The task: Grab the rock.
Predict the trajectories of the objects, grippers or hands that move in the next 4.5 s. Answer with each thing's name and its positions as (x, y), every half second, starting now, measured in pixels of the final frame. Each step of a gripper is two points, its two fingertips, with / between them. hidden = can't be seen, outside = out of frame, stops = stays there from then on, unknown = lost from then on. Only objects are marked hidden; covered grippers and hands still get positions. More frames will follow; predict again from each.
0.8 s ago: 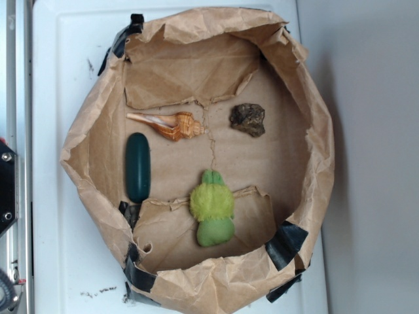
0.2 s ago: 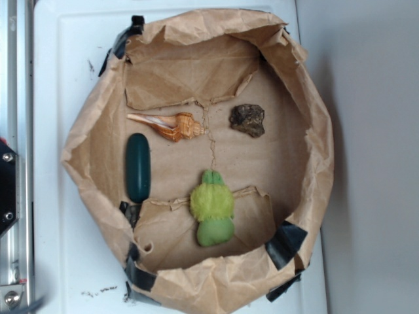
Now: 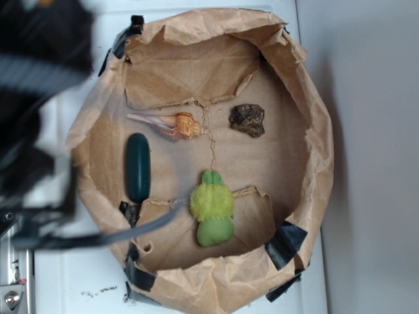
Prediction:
black robot gripper: outside (98, 69)/(157, 72) (206, 147)/(259, 150) (227, 139)/(276, 142) (247, 132)/(295, 135) (241, 133)/(290, 137) (217, 128)/(271, 133) (217, 105)/(270, 105) (237, 107)/(287, 106) (241, 119)/(283, 114)

